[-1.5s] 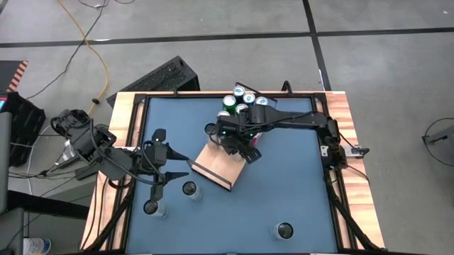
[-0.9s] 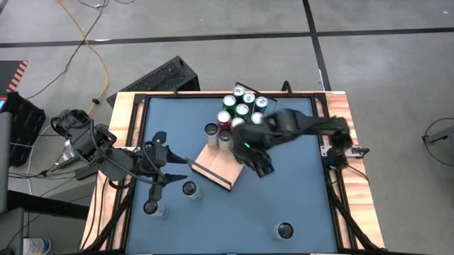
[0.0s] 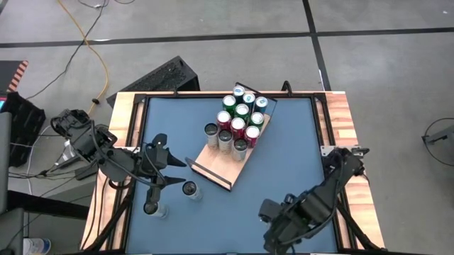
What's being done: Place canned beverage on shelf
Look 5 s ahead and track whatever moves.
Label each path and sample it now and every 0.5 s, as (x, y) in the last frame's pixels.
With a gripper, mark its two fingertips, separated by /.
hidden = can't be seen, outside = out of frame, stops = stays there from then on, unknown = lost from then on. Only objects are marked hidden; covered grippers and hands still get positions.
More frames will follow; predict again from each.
robot's right gripper: (272, 238)/(279, 221) (270, 240)/(281, 226) (294, 218)/(303, 204) (297, 222)/(308, 211) (286, 229)/(297, 218) (280, 230)/(289, 217) (282, 232)/(293, 220) (279, 234)/(291, 223) (279, 239)/(290, 227) (280, 236)/(287, 226) (275, 208)/(276, 196)

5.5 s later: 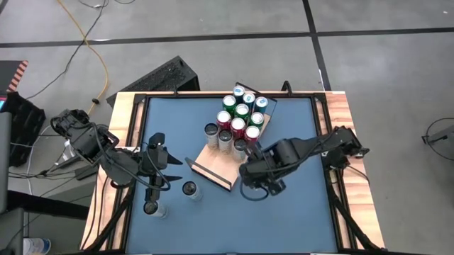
robot's left gripper: (184, 165)/(183, 177) (182, 162)/(183, 174) (179, 158)/(179, 169) (176, 152)/(178, 163) (176, 147)/(178, 158) (176, 146)/(178, 157) (177, 143)/(180, 155) (178, 146)/(180, 158) (179, 152)/(180, 163) stops
robot's right gripper: (260, 177)/(254, 166) (250, 171)/(240, 164) (243, 164)/(233, 159) (244, 171)/(233, 167) (245, 169)/(230, 164) (239, 157)/(226, 151) (245, 152)/(244, 135) (235, 160)/(247, 149) (232, 168)/(244, 158) (226, 168)/(238, 159) (225, 169)/(237, 160)

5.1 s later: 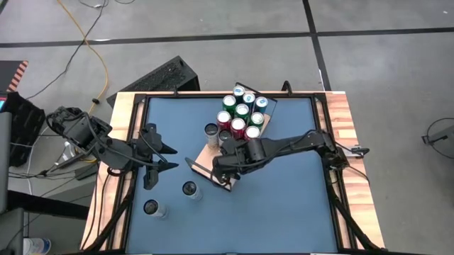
robot's left gripper: (178, 153)/(179, 164) (177, 153)/(179, 164) (177, 153)/(178, 164) (177, 152)/(179, 163) (177, 149)/(179, 160) (177, 149)/(179, 160) (177, 146)/(180, 156) (178, 142)/(181, 153) stops
robot's right gripper: (224, 168)/(237, 159) (226, 168)/(237, 160) (226, 169)/(234, 162) (224, 165)/(228, 156) (218, 161)/(221, 151) (213, 159)/(213, 148) (211, 157)/(210, 146) (211, 158)/(208, 148) (210, 160)/(206, 150) (212, 161)/(207, 151) (212, 164)/(206, 151)

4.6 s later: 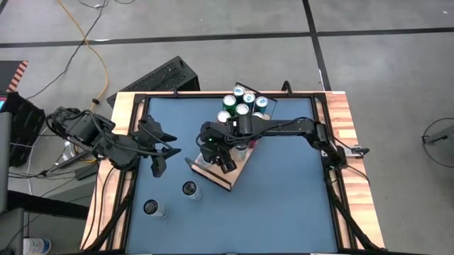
robot's left gripper: (178, 139)/(182, 149) (178, 139)/(182, 149) (178, 143)/(182, 153) (179, 144)/(181, 154) (176, 136)/(180, 146) (175, 135)/(179, 145) (173, 133)/(178, 143) (173, 133)/(177, 143) (172, 133)/(177, 143) (165, 120)/(171, 129) (170, 124)/(178, 130)
robot's right gripper: (212, 162)/(207, 151) (212, 164)/(206, 151) (212, 162)/(206, 149) (210, 158)/(204, 145) (210, 158)/(207, 150) (210, 150)/(210, 150) (207, 145)/(207, 145) (209, 158)/(209, 158) (208, 148)/(208, 148) (210, 142)/(210, 142) (230, 135)/(230, 135)

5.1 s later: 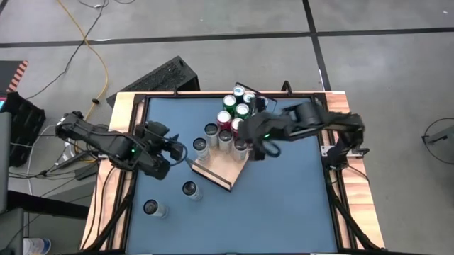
robot's left gripper: (171, 129)/(180, 134) (187, 137)/(190, 141) (186, 139)/(186, 139) (192, 142)/(192, 142) (195, 150)/(195, 150) stops
robot's right gripper: (236, 130)/(236, 130) (254, 125)/(254, 125) (255, 130)/(255, 130) (254, 132)/(254, 132) (248, 139)/(248, 139) (221, 164)/(221, 164) (210, 162)/(210, 162) (207, 152)/(207, 152) (208, 154)/(208, 154) (210, 147)/(210, 147) (210, 146)/(210, 146)

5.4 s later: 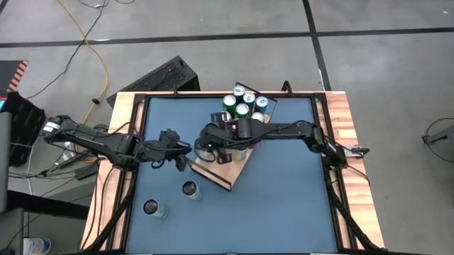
silver can with black lid: (155, 209) (155, 209) (155, 209) hidden (155, 209) (155, 209) (156, 209) (172, 208) (182, 212) (180, 218) (179, 222)
silver can with black lid: (192, 191) (192, 191) (192, 191) (192, 191) (192, 191) (192, 191) (192, 191) (198, 187) (210, 188) (212, 201) (213, 208)
robot's left gripper: (193, 149)/(193, 149) (181, 167)/(181, 167) (178, 216)/(176, 219) (170, 210)/(168, 217) (140, 210)/(141, 215) (137, 200)/(140, 205) (145, 208)/(145, 209) (162, 210)/(162, 210) (169, 213)/(169, 217) (178, 210)/(174, 223) (179, 217)/(173, 229)
robot's right gripper: (212, 138)/(212, 138) (231, 134)/(231, 134) (250, 143)/(250, 133) (249, 148)/(250, 133) (249, 151)/(250, 136) (248, 151)/(250, 137) (248, 152)/(250, 137) (250, 152)/(251, 137) (250, 155)/(251, 140) (251, 160)/(252, 146) (247, 165)/(248, 150)

